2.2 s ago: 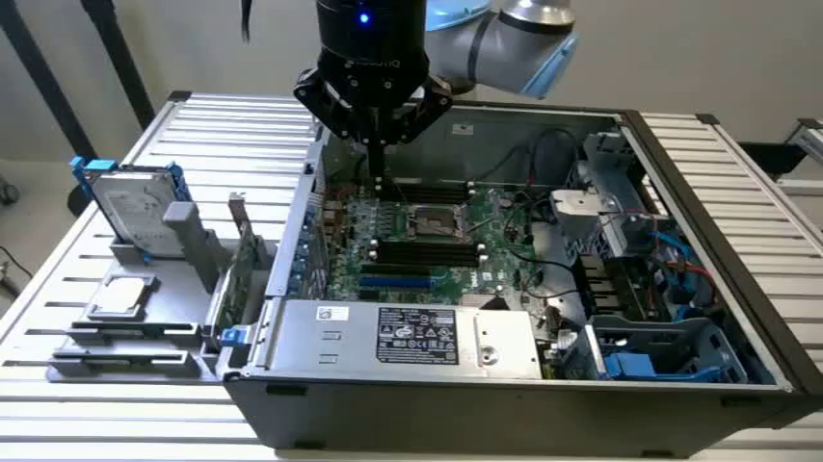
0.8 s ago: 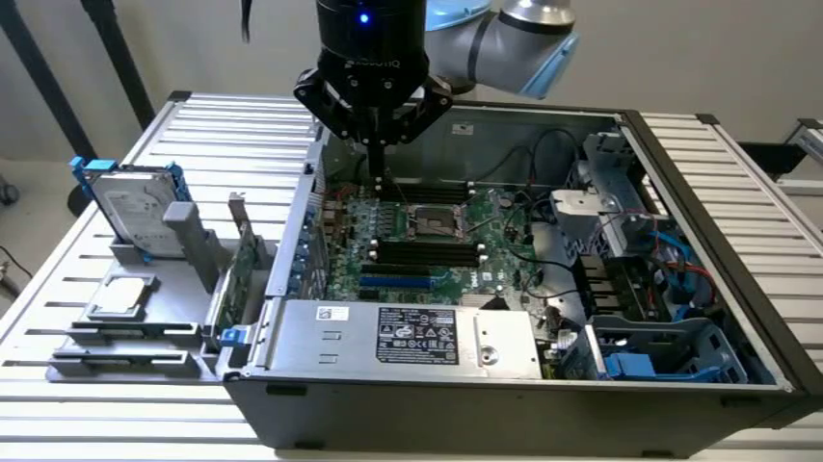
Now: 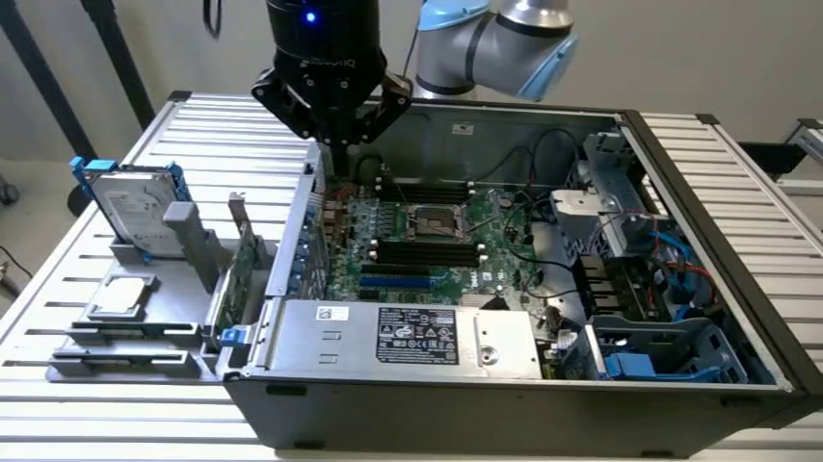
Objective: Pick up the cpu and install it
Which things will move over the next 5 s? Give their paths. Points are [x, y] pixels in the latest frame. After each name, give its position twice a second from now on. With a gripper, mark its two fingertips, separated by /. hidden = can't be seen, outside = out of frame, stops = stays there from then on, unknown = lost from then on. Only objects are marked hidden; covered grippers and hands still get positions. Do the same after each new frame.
gripper: [342, 171]/[342, 171] [318, 171]/[318, 171] [294, 171]/[294, 171] [271, 171]/[270, 171] [247, 171]/[246, 171] [223, 173]/[223, 173] [201, 177]/[201, 177] [179, 183]/[179, 182] [158, 187]/[157, 187] [137, 192]/[137, 192] [118, 196]/[117, 196]

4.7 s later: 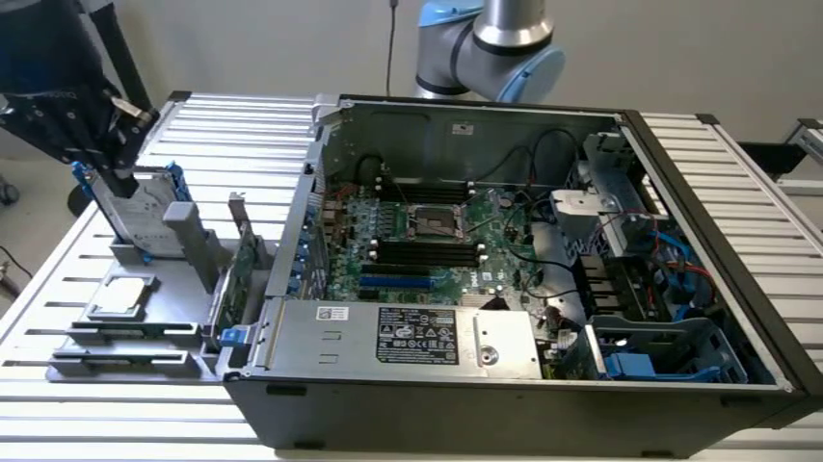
gripper: [130, 194]/[129, 194] [111, 198]/[110, 198] [94, 200]/[93, 200] [78, 198]/[77, 198] [77, 197]/[76, 197] [76, 197]/[76, 197] [76, 197]/[76, 197] [80, 197]/[73, 197] [91, 198]/[61, 196] [102, 202]/[56, 200] [106, 209]/[61, 206]

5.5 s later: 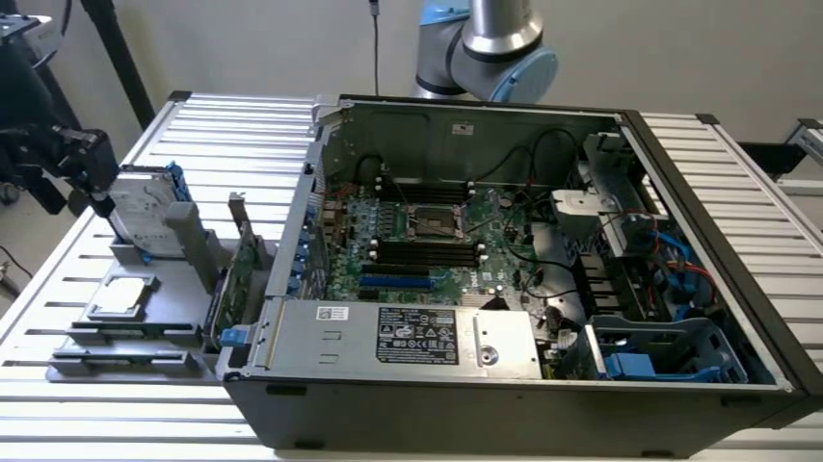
gripper: [110, 215]/[65, 212] [114, 221]/[70, 218] [116, 227]/[72, 224] [117, 233]/[73, 231] [119, 240]/[75, 238] [123, 245]/[80, 244] [127, 251]/[84, 249] [130, 257]/[87, 255] [132, 264]/[90, 262] [134, 270]/[92, 269] [136, 277]/[95, 276]

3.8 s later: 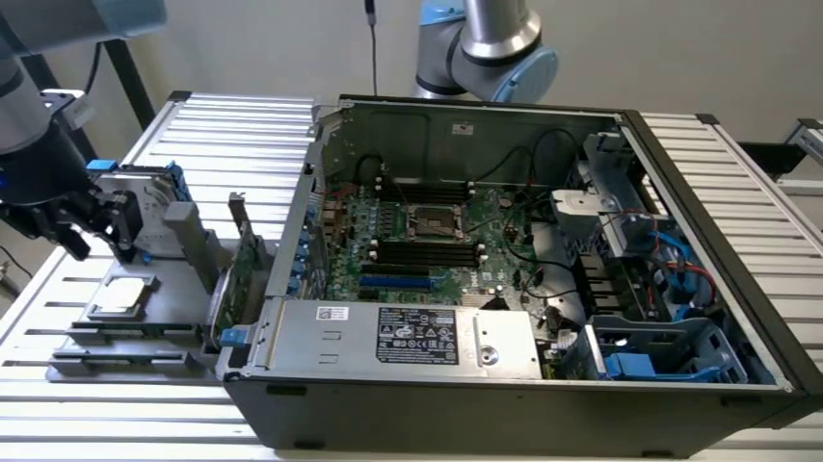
gripper: [131, 261]/[89, 259] [133, 268]/[91, 266] [135, 274]/[94, 273] [137, 281]/[96, 280] [140, 288]/[98, 286] [142, 292]/[101, 291] stops

